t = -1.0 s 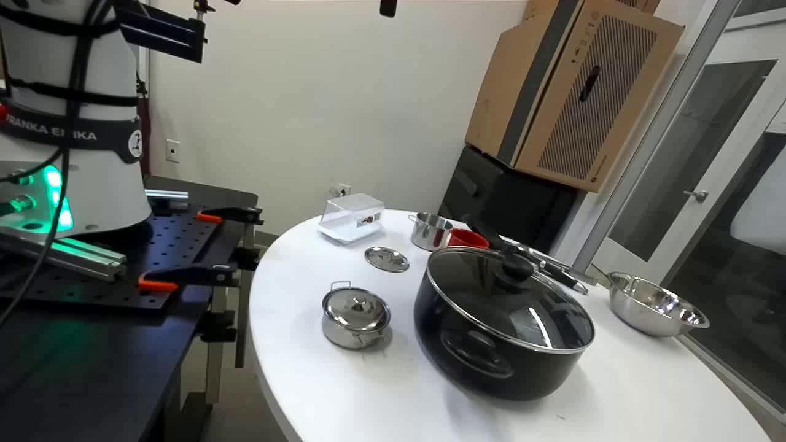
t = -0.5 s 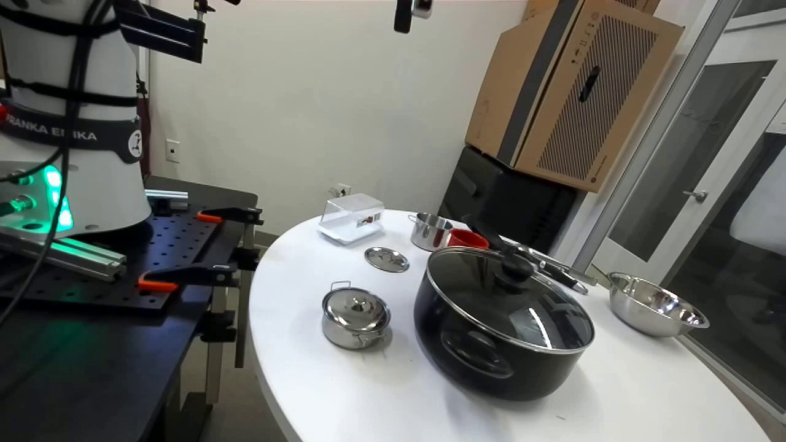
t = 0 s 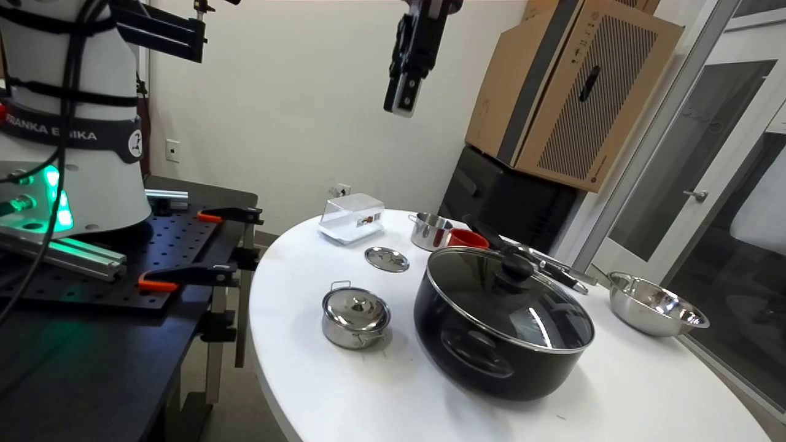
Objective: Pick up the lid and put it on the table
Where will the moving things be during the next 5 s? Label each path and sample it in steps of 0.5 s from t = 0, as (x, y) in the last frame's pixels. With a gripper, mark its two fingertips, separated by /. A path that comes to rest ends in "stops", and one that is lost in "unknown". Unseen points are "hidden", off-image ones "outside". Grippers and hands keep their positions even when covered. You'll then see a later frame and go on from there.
gripper: (404, 116)/(393, 114) (378, 195)/(374, 179) (386, 197)/(381, 181) (371, 243)/(375, 219) (360, 288)/(370, 257) (357, 316)/(366, 281) (357, 325)/(365, 290) (358, 320)/(364, 294) (370, 310)/(371, 305) (370, 310)/(371, 305) (365, 318)/(372, 294)

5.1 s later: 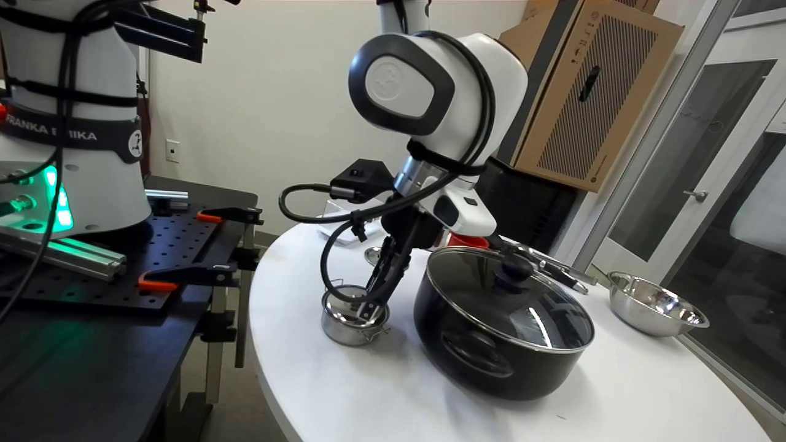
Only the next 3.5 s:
small steel pot lid: (356, 304) (356, 304) (356, 303) (347, 285) (339, 266) (330, 250) (320, 268) (323, 274)
gripper: (364, 318)/(371, 293) (356, 317)/(365, 289) (357, 306)/(361, 295) (359, 298)/(361, 291) (351, 258)/(352, 252) (336, 247)/(334, 242) (322, 264)/(321, 258) (331, 275)/(329, 265)

